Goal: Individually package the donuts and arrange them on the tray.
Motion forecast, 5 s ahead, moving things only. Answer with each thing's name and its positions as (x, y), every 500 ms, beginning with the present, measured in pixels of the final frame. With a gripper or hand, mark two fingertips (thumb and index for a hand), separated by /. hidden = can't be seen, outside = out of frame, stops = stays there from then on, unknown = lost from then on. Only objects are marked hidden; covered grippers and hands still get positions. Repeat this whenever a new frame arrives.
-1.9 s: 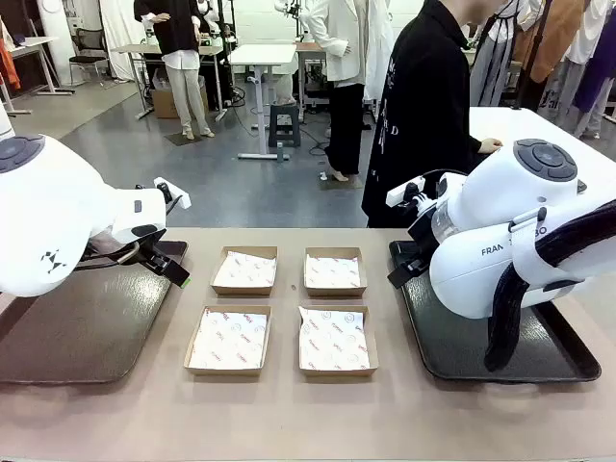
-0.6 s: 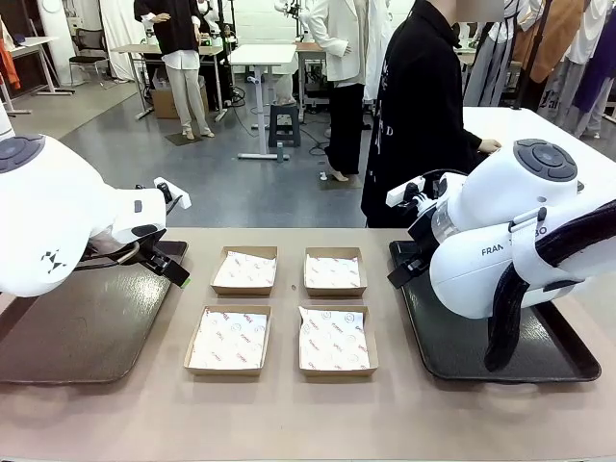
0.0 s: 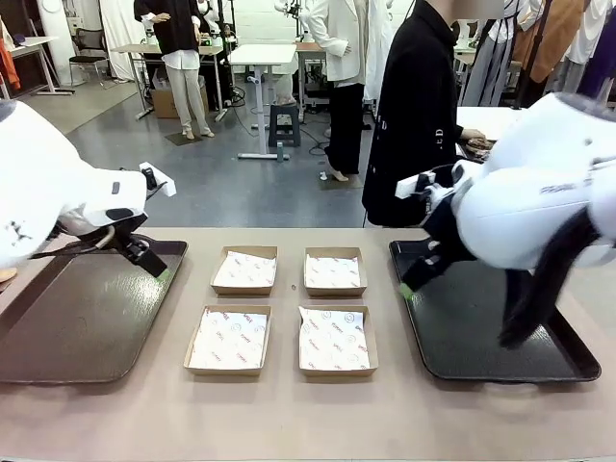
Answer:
small black serving tray: (495, 159) (486, 158) (460, 163) (396, 159) (346, 161) (319, 173) (295, 183) (284, 189) (278, 196) (284, 192) (291, 188)
white-drizzled sprinkle donut: (478, 154) (464, 152) (436, 153) (370, 146) (321, 146) (299, 153) (281, 161) (265, 166) (255, 173) (262, 170) (269, 167)
chocolate donut: (480, 145) (471, 142) (456, 146) (399, 145) (358, 148) (340, 158) (326, 167) (314, 170) (306, 175) (312, 171) (318, 168)
red glazed donut: hidden (500, 160) (468, 163) (388, 157) (327, 158) (295, 169) (268, 180) (256, 187) (250, 194) (257, 191) (264, 188)
yellow glazed donut: hidden (503, 147) (486, 155) (417, 156) (366, 161) (340, 174) (319, 186) (311, 191) (305, 196) (312, 192) (318, 189)
hand on the left: outside (472, 165)/(464, 179) (431, 159)/(424, 170) (352, 151)/(345, 160) (293, 149)/(286, 156) (265, 157)/(257, 162) (240, 164)/(231, 168) (222, 171)/(213, 177) (212, 179)/(204, 185) (220, 177)/(212, 182) (227, 174)/(220, 180)
hand on the right: (478, 139)/(486, 139) (483, 137)/(490, 141) (479, 143)/(487, 147) (426, 150)/(435, 153) (388, 159)/(397, 162) (371, 172)/(382, 176) (358, 184)/(372, 189) (351, 184)/(365, 189) (344, 187)/(358, 191) (350, 185)/(363, 188) (356, 183)/(368, 185)
robot's left gripper: (161, 278)/(132, 253) (117, 290)/(95, 265) (117, 293)/(94, 268) (88, 250)/(82, 260) (16, 217)/(28, 262) outside/(10, 270) (1, 229)/(10, 273) stops
robot's right gripper: (441, 271)/(410, 292) (523, 273)/(492, 300) (523, 275)/(492, 302) (525, 272)/(514, 269) (588, 269)/outside (594, 292)/outside (578, 305)/(591, 265) stops

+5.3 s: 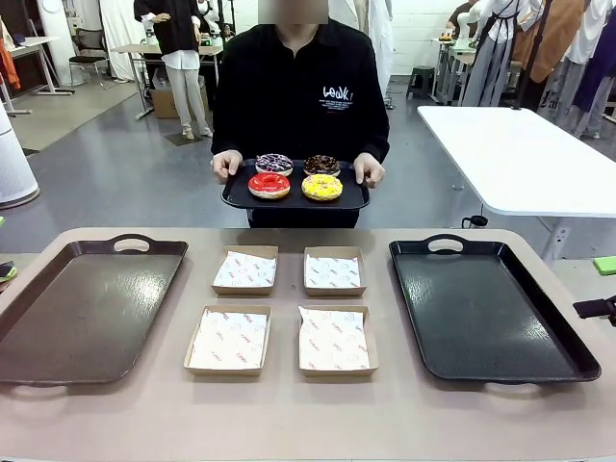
small black serving tray: (295, 186) (301, 185) (305, 186) stops
white-drizzled sprinkle donut: (273, 166) (279, 165) (282, 165) stops
chocolate donut: (321, 167) (326, 167) stops
red glazed donut: (269, 186) (274, 184) (279, 184) stops
yellow glazed donut: (321, 187) (327, 186) (331, 186) (334, 186) (336, 186) (336, 186) (337, 186) (334, 185) stops
hand on the left: (232, 173)/(224, 178) (239, 174)/(231, 178) (241, 175)/(233, 178) (244, 174)/(236, 178) stops
robot's left gripper: outside/(10, 274) (1, 227)/(11, 272) (66, 173)/(54, 208) (162, 192)/(125, 207) (209, 241)/(169, 242) (229, 261)/(191, 258) (234, 261)/(196, 258) (233, 261)/(195, 258) (229, 259)/(192, 256) (224, 266)/(210, 266) (220, 264)/(218, 263)

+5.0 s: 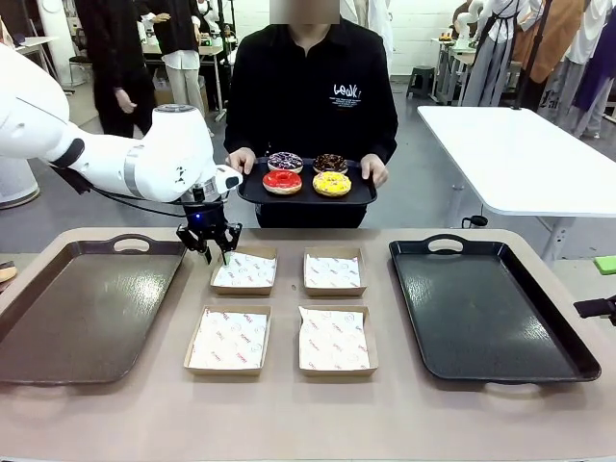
paper-lined cardboard box: (244, 270) (245, 270) (245, 261) (244, 224) (245, 197) (245, 197) (245, 197) (245, 198) (245, 199) (245, 201) (234, 195)
white-drizzled sprinkle donut: (285, 164) (285, 164) (285, 163) (286, 164) (287, 165) (285, 163) (277, 139) (264, 169) (252, 193) (251, 200) (241, 194)
hand on the left: (247, 172)/(240, 175) (247, 172)/(240, 175) (247, 171)/(240, 175) (270, 159)/(262, 166) (300, 149)/(293, 159) (298, 159)/(299, 166) (263, 136)/(293, 137) (242, 166)/(286, 175) (228, 183)/(278, 193) (233, 172)/(250, 179) (237, 164)/(230, 170)
robot's left gripper: (220, 264)/(218, 263) (222, 266)/(222, 266) (219, 253)/(219, 253) (214, 204)/(214, 204) (215, 184)/(215, 184) stops

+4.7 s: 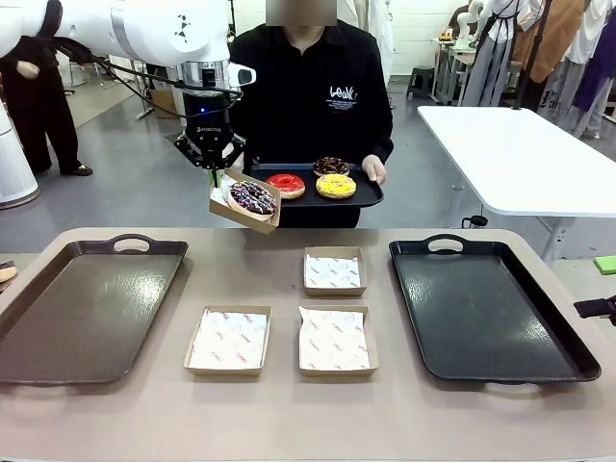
paper-lined cardboard box: (245, 201) (227, 190) (181, 188) (124, 214) (105, 234) (102, 237) (102, 237) (100, 241) (100, 248) (100, 254) (103, 258)
small black serving tray: (313, 187) (303, 186) (296, 185) (300, 183) stops
white-drizzled sprinkle donut: (252, 200) (233, 190) (189, 189) (134, 215) (115, 236) (112, 239) (112, 239) (110, 243) (109, 250) (109, 257) (112, 261)
chocolate donut: (330, 168) (321, 169) (315, 169) (320, 167) (326, 164) stops
red glazed donut: (285, 186) (276, 186) (269, 185) (273, 182) (279, 179) stops
yellow glazed donut: (335, 186) (327, 186) (321, 185) (324, 182) (330, 180) (332, 179) (332, 178) (330, 179) stops
hand on the right: (372, 179)/(380, 181) (364, 179)/(372, 181) (358, 179)/(366, 180) (362, 176)/(369, 179) stops
robot's left gripper: (217, 185)/(217, 185) (214, 183)/(214, 183) (148, 168)/(148, 168) (88, 203)/(87, 203) (71, 225)/(70, 225) (73, 224)/(73, 224) (73, 224)/(73, 224) (73, 227)/(72, 227) (78, 245)/(78, 245) stops
robot's right gripper: (580, 309)/(596, 267) (575, 305)/(588, 264) (511, 226)/(495, 187) (448, 203)/(413, 179) (412, 225)/(371, 212) (419, 219)/(378, 203) (417, 220)/(376, 204) (416, 229)/(371, 220) (387, 232)/(346, 225) (392, 244)/(353, 236) (392, 243)/(353, 236)

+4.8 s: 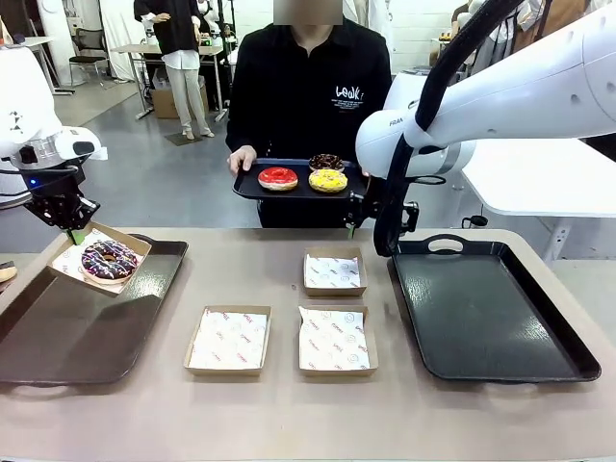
paper-lined cardboard box: (100, 258) (108, 257) (115, 257) (121, 256) (122, 259) (123, 262) stops
paper-lined cardboard box: (335, 271) (335, 271) (335, 271) (335, 271) (335, 271) (335, 271) (335, 271) (335, 271) (336, 266) (338, 252) (335, 225)
white-drizzled sprinkle donut: (109, 262) (116, 260) (124, 259) (130, 258) (130, 260) stops
hand on the left: (245, 169)/(236, 172) (245, 170)/(235, 173) (245, 170)/(234, 173) (244, 170)/(234, 173) (244, 169)/(233, 173) (244, 169)/(233, 173) (244, 169)/(233, 173) (244, 168)/(234, 172) (244, 168)/(233, 172) (244, 167)/(232, 172) (264, 147)/(249, 156)
robot's left gripper: (78, 243)/(77, 243) (78, 243)/(78, 243) (90, 240)/(90, 240) (97, 245)/(96, 245) (97, 247)/(97, 247) (100, 250)/(99, 250) (103, 249)/(91, 248) (110, 248)/(80, 245) (114, 244)/(74, 241) (93, 225)/(58, 232) outside
robot's right gripper: (392, 243)/(353, 236) (391, 246)/(351, 240) (385, 263)/(346, 260) (381, 265)/(343, 262) (380, 268)/(343, 266) (380, 269)/(342, 267) (366, 273)/(355, 272) (364, 274)/(357, 274) (362, 272)/(361, 272) (367, 248)/(366, 248) (364, 221)/(363, 221)

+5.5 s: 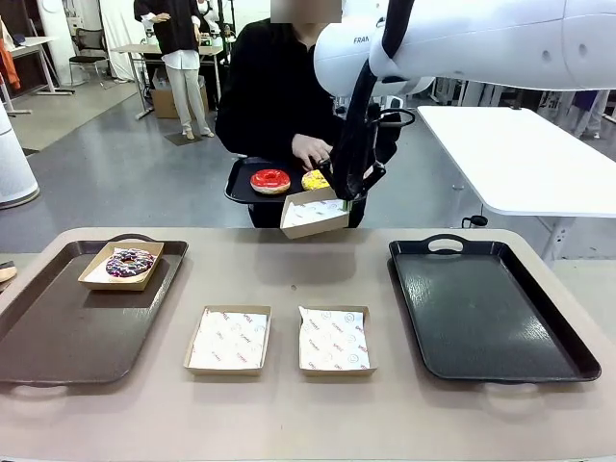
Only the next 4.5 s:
paper-lined cardboard box: (315, 212) (317, 211) (315, 211) (315, 212) (315, 213) (332, 211) (375, 207) (419, 204) (446, 220) (462, 250)
small black serving tray: (295, 181) (294, 182) (299, 183) (305, 184) (304, 184) (298, 184) (292, 183) (285, 183) (293, 182) (309, 181)
chocolate donut: (319, 163) (313, 159) (299, 153) (304, 196) (310, 208) (326, 210) (368, 206) (409, 203) (435, 220) (450, 251)
yellow glazed donut: (321, 182) (319, 183) (324, 184) (329, 184) (328, 184) (322, 183) (317, 182) (311, 181) (318, 181) (334, 181)
hand on the left: (310, 168)/(325, 163) (304, 165)/(324, 160) (284, 164)/(317, 159) (287, 211)/(324, 199) (273, 200)/(291, 197) (238, 167)/(227, 178) (230, 170)/(220, 179) (222, 174)/(213, 180) (227, 174)/(219, 179) (242, 173)/(235, 177)
hand on the right: (363, 174)/(370, 176) (362, 175)/(369, 177) (362, 174)/(369, 176) (364, 173)/(371, 175) (364, 174)/(370, 176) (360, 174)/(367, 177) (355, 175)/(363, 179) (350, 176)/(359, 180) (357, 176)/(366, 181) (372, 177)/(380, 181)
robot's left gripper: outside outside outside outside outside outside outside outside (60, 195)/(37, 224) (130, 244)/(96, 260)
robot's right gripper: (348, 209)/(348, 209) (350, 208)/(349, 208) (348, 208)/(347, 208) (348, 208)/(347, 208) (348, 208)/(348, 208) (348, 208)/(348, 208) (348, 207)/(348, 207) (412, 186)/(411, 186) (494, 229)/(493, 229) (492, 253)/(491, 253)

